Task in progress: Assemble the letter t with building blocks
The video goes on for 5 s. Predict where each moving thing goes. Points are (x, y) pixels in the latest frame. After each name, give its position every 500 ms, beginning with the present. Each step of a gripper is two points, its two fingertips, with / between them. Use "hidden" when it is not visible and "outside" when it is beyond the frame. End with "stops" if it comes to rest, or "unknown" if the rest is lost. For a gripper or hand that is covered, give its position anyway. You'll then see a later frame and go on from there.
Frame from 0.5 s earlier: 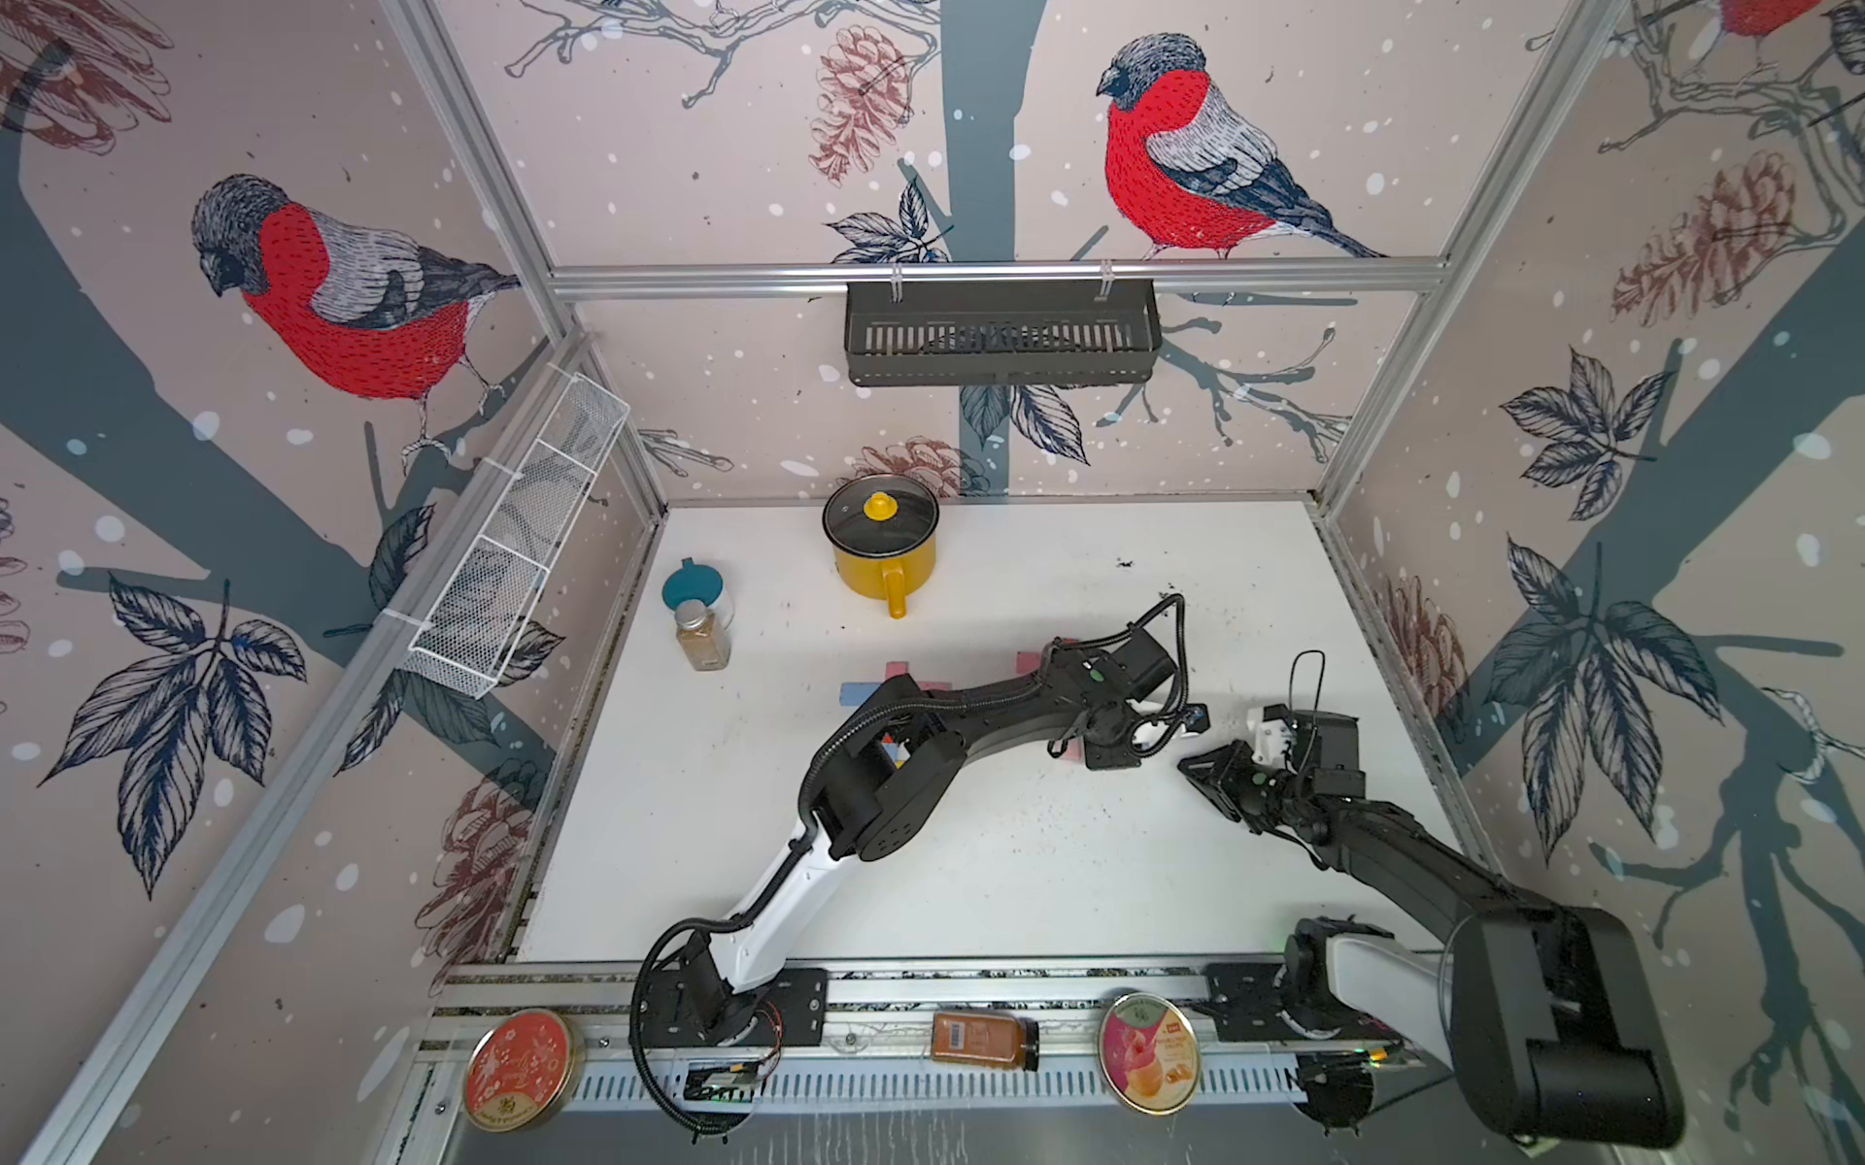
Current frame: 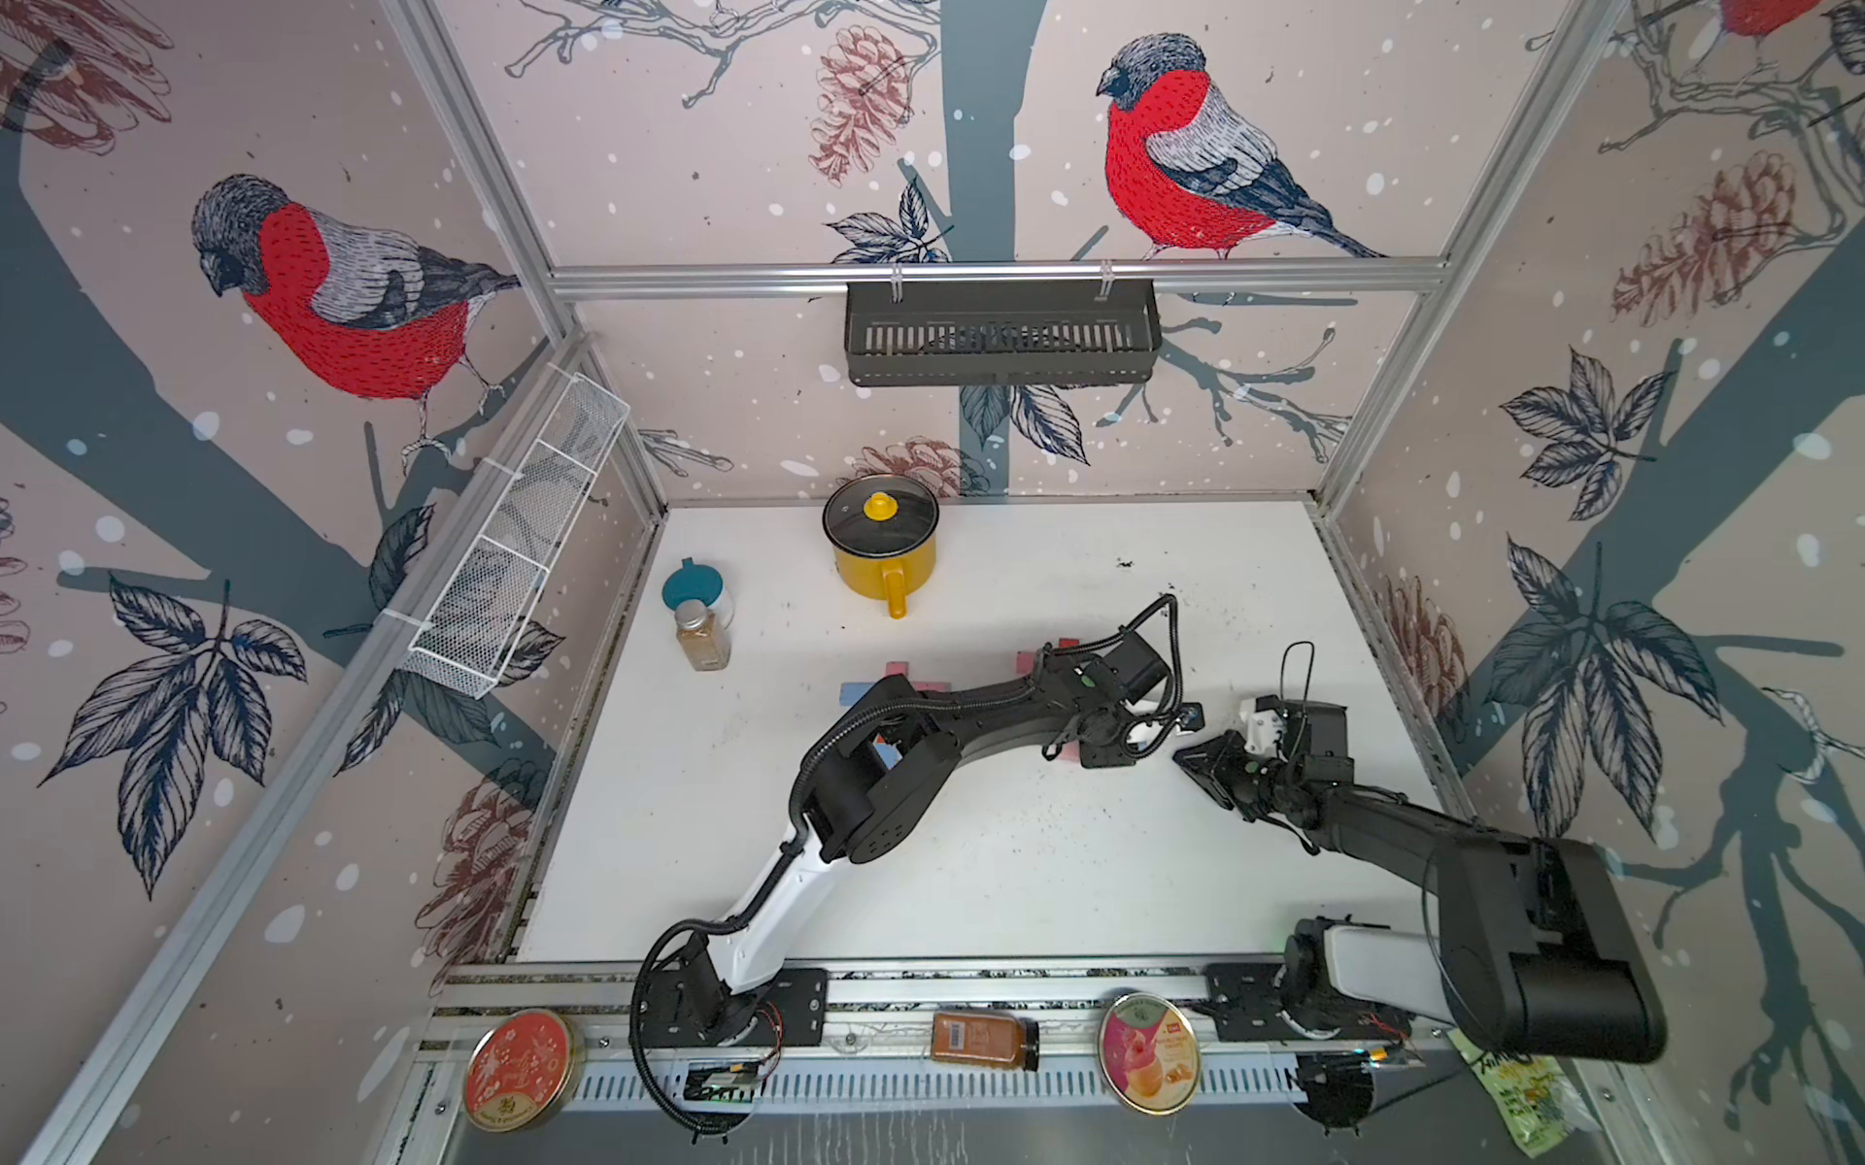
robot's left gripper: (1116, 725)/(1119, 756) (1116, 699)/(1125, 740) (1019, 574)/(1057, 610) (908, 577)/(954, 598) (888, 584)/(935, 603) (886, 595)/(932, 613) stops
robot's right gripper: (1176, 756)/(1184, 766) (1174, 728)/(1186, 742) (1156, 718)/(1169, 730) (1142, 726)/(1154, 735) (1139, 739)/(1151, 749) (1149, 742)/(1161, 752) (1150, 740)/(1162, 749) (1141, 736)/(1151, 742) (1140, 744)/(1150, 750) stops

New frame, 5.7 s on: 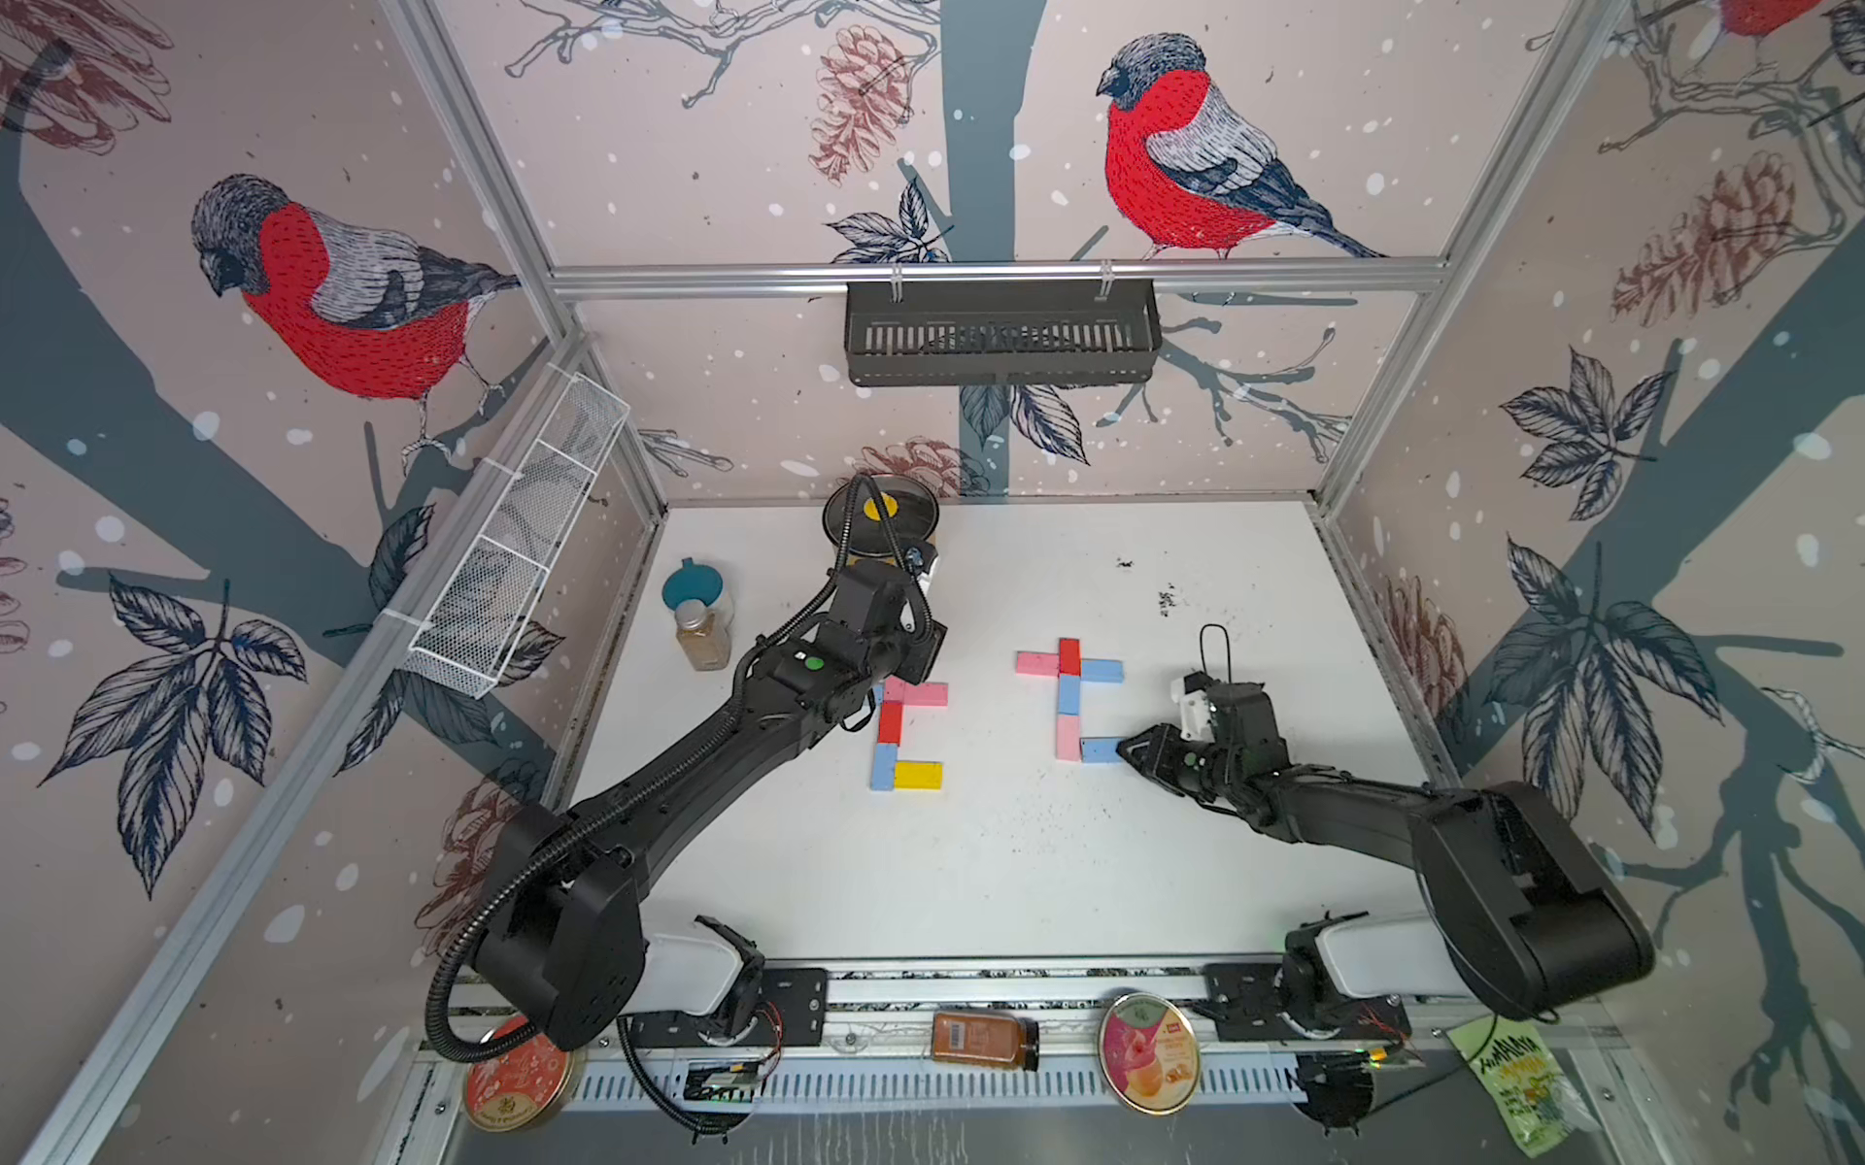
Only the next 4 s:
robot's left gripper: (895, 609)/(939, 629) (897, 610)/(940, 629) (897, 610)/(940, 630) (897, 609)/(940, 629) (898, 608)/(941, 628) (898, 609)/(940, 628) (793, 596)/(874, 595) (671, 728)/(747, 693) (702, 663)/(775, 646)
robot's right gripper: (1119, 749)/(1132, 757) (1128, 742)/(1144, 752) (1137, 754)/(1141, 757) (1131, 753)/(1135, 756) (1128, 756)/(1133, 758) (1130, 756)/(1137, 760) (1181, 656)/(1238, 681) (1256, 656)/(1328, 684) (1250, 651)/(1326, 671)

